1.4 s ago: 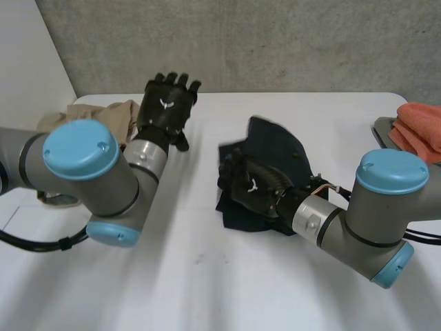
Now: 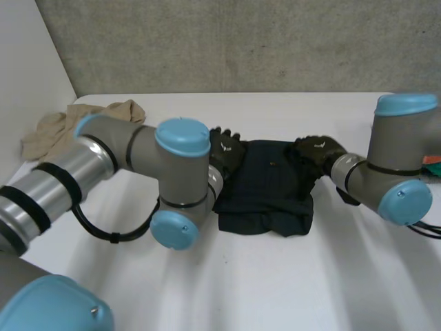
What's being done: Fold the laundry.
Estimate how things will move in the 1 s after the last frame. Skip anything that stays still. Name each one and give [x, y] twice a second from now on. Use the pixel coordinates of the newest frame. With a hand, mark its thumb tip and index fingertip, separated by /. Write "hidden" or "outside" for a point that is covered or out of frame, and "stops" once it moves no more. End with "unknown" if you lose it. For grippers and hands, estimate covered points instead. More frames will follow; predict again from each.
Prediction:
left robot hand: [240, 161]/[238, 135] [235, 199]/[271, 138] [234, 214]/[284, 139]
right robot hand: [302, 193]/[287, 149] [290, 224]/[277, 169] [284, 220]/[272, 164]

